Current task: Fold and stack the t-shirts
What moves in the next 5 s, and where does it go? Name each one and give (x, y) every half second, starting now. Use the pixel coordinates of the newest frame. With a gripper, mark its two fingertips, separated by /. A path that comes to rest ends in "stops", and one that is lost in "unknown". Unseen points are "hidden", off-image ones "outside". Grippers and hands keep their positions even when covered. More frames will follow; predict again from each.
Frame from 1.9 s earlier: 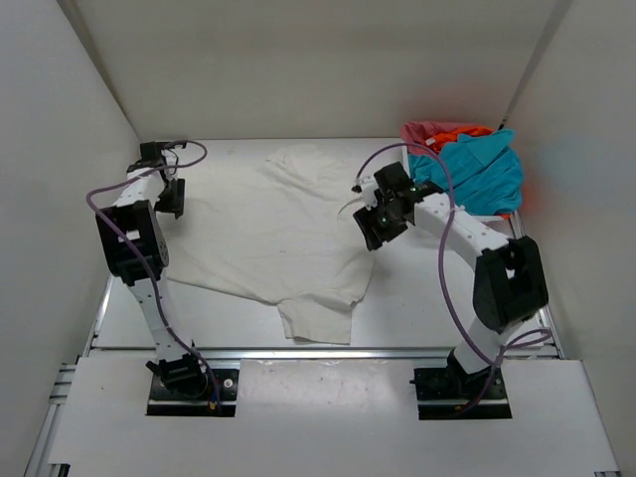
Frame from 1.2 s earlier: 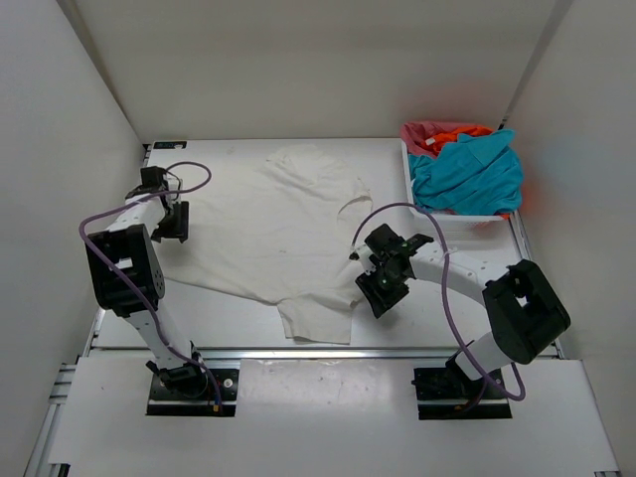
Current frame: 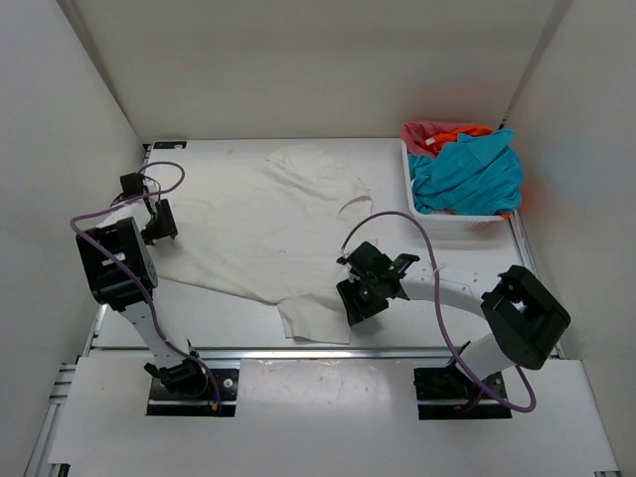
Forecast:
white t-shirt: (270, 236) (270, 237) (270, 237) (269, 237) (269, 237) (269, 237) (269, 237) (268, 237) (268, 236) (265, 227) (263, 218)
robot's left gripper: (154, 242)/(172, 237) (164, 242)/(165, 242) (165, 249)/(165, 249) (165, 248)/(165, 248) (166, 249)/(166, 249) (165, 250)/(165, 250) (159, 251)/(163, 251) (158, 253)/(165, 252) (158, 255)/(158, 255) (136, 256)/(136, 256) (134, 240)/(134, 240)
robot's right gripper: (350, 323)/(363, 316) (349, 320)/(349, 320) (350, 319)/(355, 314) (345, 338)/(347, 318) (346, 346)/(342, 326) (341, 332)/(341, 332) (338, 314)/(338, 314) (342, 316)/(342, 316) (344, 309)/(344, 309) (353, 264)/(353, 264) (352, 237)/(352, 237)

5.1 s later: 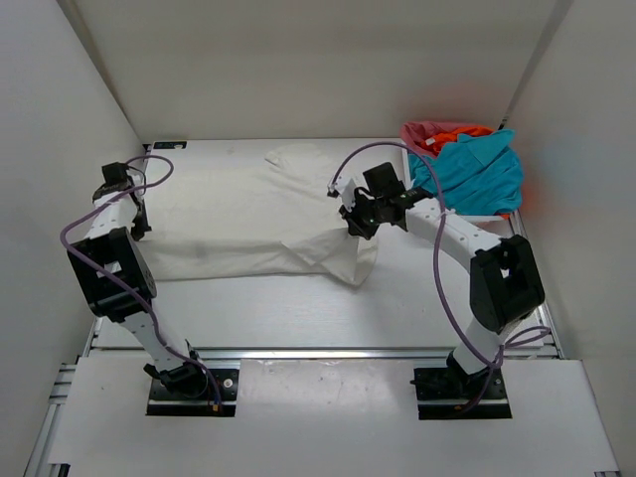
robot's left gripper: (135, 240)/(135, 240) (134, 241)/(134, 241) (137, 237)/(137, 237) (120, 231)/(138, 229) (121, 264)/(141, 262) (126, 268)/(146, 266) stops
robot's right gripper: (350, 232)/(350, 232) (341, 211)/(341, 211) (344, 213)/(344, 213) (349, 200)/(355, 194) (357, 249)/(364, 238) (358, 262)/(365, 249) (357, 269)/(363, 255) (359, 268)/(364, 256) (365, 253)/(365, 253) (369, 248)/(370, 248) (368, 259)/(379, 255)

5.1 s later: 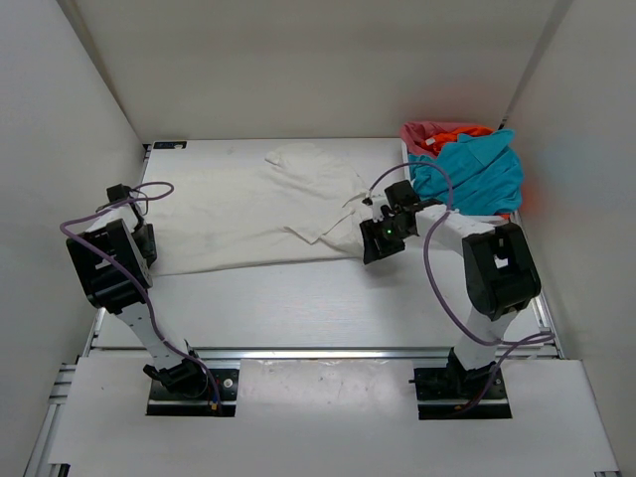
white t-shirt: (263, 211) (263, 211) (263, 211) (267, 214) (274, 232) (279, 250) stops
robot's left gripper: (128, 268)/(148, 266) (129, 268)/(149, 266) (131, 269)/(150, 266) (142, 268)/(159, 265) (152, 273)/(152, 273) (139, 300)/(145, 300) (118, 273)/(137, 276) (271, 241)/(279, 254) (334, 283)/(332, 297) (330, 286)/(326, 300) (332, 284)/(329, 296)
robot's right gripper: (365, 262)/(378, 257) (369, 253)/(384, 252) (372, 251)/(373, 251) (375, 260)/(375, 260) (381, 272)/(381, 272) (391, 312)/(391, 312) stops

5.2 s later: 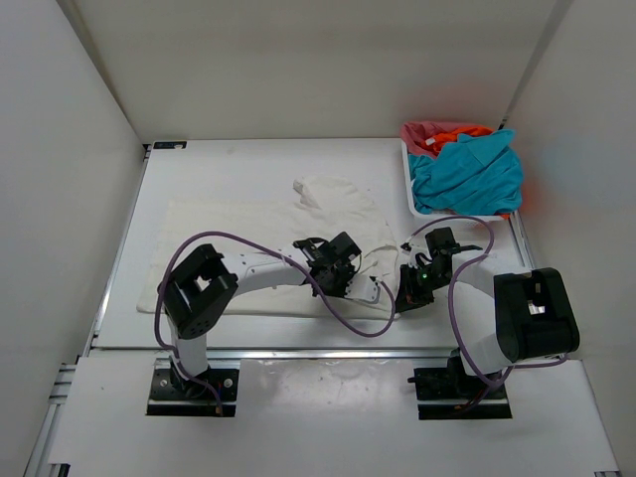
robot's left gripper: (331, 288)/(330, 292) (322, 261)/(322, 261) (310, 252)/(310, 252) (307, 246)/(307, 246) (305, 252)/(305, 252) stops
robot's right gripper: (394, 310)/(394, 310) (394, 310)/(394, 310) (394, 310)/(394, 310) (388, 308)/(399, 309) (381, 253)/(390, 249) (367, 237)/(375, 236) (354, 243)/(363, 242) (351, 246)/(359, 245) (352, 246)/(354, 246) (348, 238)/(351, 238) (351, 242)/(351, 242)

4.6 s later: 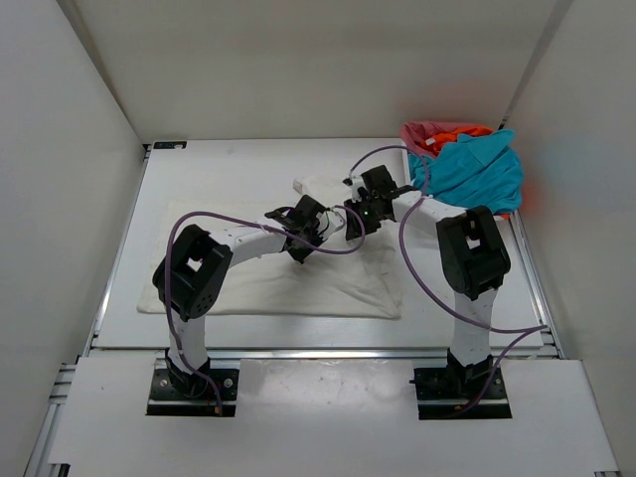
white t-shirt: (279, 253) (281, 252) (283, 250) (284, 249) (284, 249) (284, 249) (284, 249) (284, 249) (281, 255) (278, 269) (276, 276)
robot's left gripper: (302, 255)/(302, 255) (302, 254)/(302, 254) (306, 250)/(306, 250) (306, 245)/(306, 245) (272, 225)/(286, 238) (195, 262)/(219, 270) (148, 294)/(175, 294) (141, 307)/(165, 307) (152, 310)/(152, 310) (142, 329)/(142, 329) (119, 317)/(143, 323)
robot's right gripper: (348, 238)/(350, 237) (351, 242)/(351, 242) (360, 230)/(360, 230) (360, 228)/(360, 228) (371, 216)/(375, 215) (390, 289)/(408, 284) (397, 311)/(416, 311) (397, 303)/(407, 304) (400, 306)/(400, 306) (392, 321)/(392, 321) (383, 316)/(403, 311)

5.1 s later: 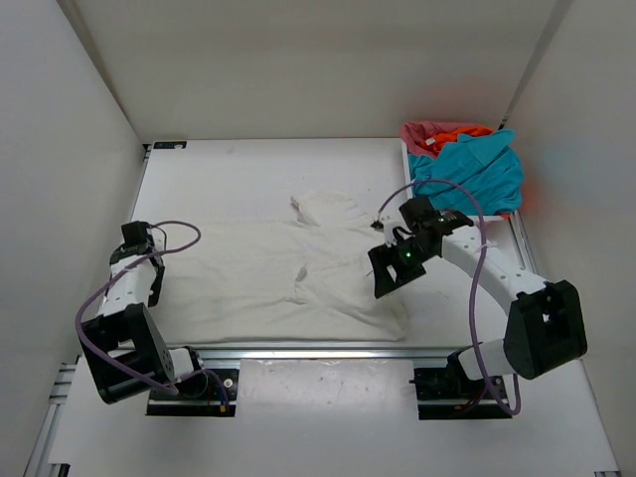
white t-shirt: (276, 276) (276, 276) (276, 276) (276, 276) (276, 275) (276, 275) (276, 275) (273, 289) (272, 296) (272, 299) (272, 303)
robot's left gripper: (113, 301)/(138, 306) (142, 242)/(166, 245) (168, 222)/(190, 223) (150, 218)/(172, 215) (161, 221)/(176, 219) (167, 225)/(167, 225) (165, 221)/(165, 221) (168, 254)/(168, 254) (152, 262)/(152, 262) (147, 257)/(147, 257) (150, 289)/(150, 289)
robot's right gripper: (376, 295)/(395, 286) (352, 174)/(361, 170) (337, 178)/(349, 174) (331, 194)/(345, 191) (334, 198)/(338, 196) (335, 196)/(335, 196) (340, 193)/(340, 193) (359, 252)/(359, 252) (366, 263)/(366, 263) (365, 275)/(365, 275) (369, 299)/(369, 299)

